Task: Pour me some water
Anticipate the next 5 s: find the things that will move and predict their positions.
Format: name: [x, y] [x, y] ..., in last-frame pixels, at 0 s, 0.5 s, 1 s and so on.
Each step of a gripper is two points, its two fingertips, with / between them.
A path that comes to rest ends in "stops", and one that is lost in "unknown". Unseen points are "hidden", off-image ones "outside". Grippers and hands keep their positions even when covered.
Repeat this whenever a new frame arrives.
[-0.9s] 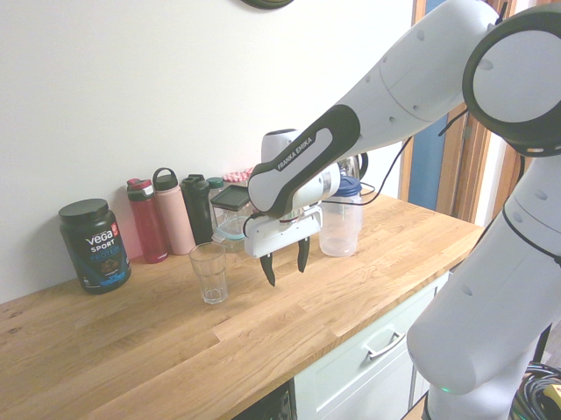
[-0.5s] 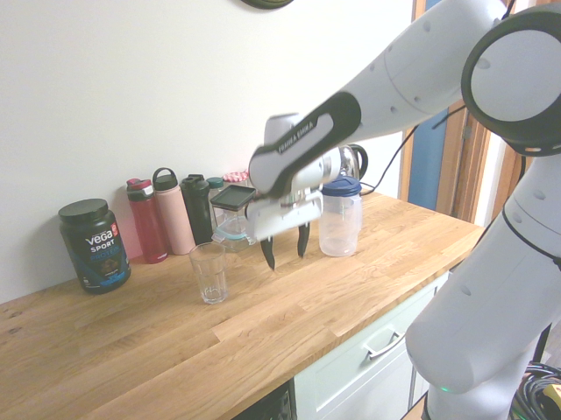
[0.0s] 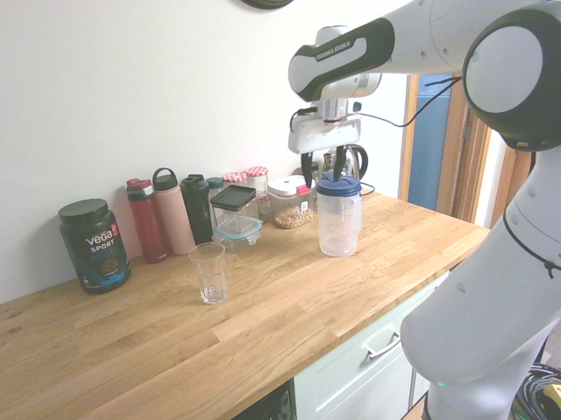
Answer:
clear pitcher with blue lid: [339, 215] [339, 215] [338, 215] [336, 214] [333, 213] [331, 210] [329, 207] [328, 206] [328, 205] [327, 204] [323, 202]
robot gripper: [309, 188]/[336, 181] [346, 184]/[370, 178] [342, 197]/[366, 189] [337, 199]/[360, 191] [332, 197]/[356, 189] [330, 201]/[355, 193] [328, 205]/[353, 198] [326, 209]/[352, 202] [326, 211]/[347, 205] [331, 207]/[342, 203] [334, 206]/[338, 202]

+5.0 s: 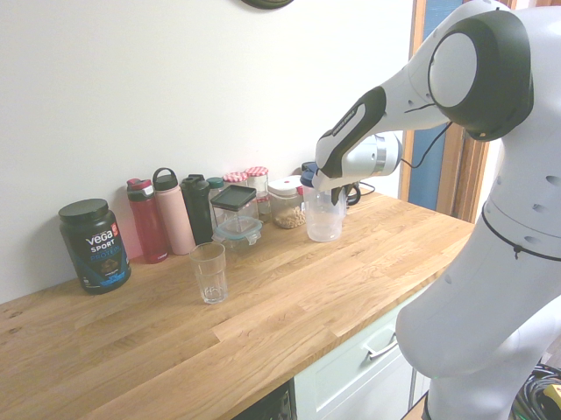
clear pitcher with blue lid: [323, 202] [315, 196] [302, 206] [280, 233] [261, 238] [255, 230] [250, 219] [261, 202] [292, 191] [325, 192] [332, 198]
robot gripper: [334, 206]/[338, 202] [330, 191]/[335, 188] [319, 192]/[323, 189] [295, 213]/[299, 209] [271, 216]/[274, 213] [262, 208]/[265, 204] [257, 197]/[261, 193] [271, 180]/[275, 177] [304, 174]/[308, 171] [337, 183]/[341, 180] [344, 192]/[351, 188]

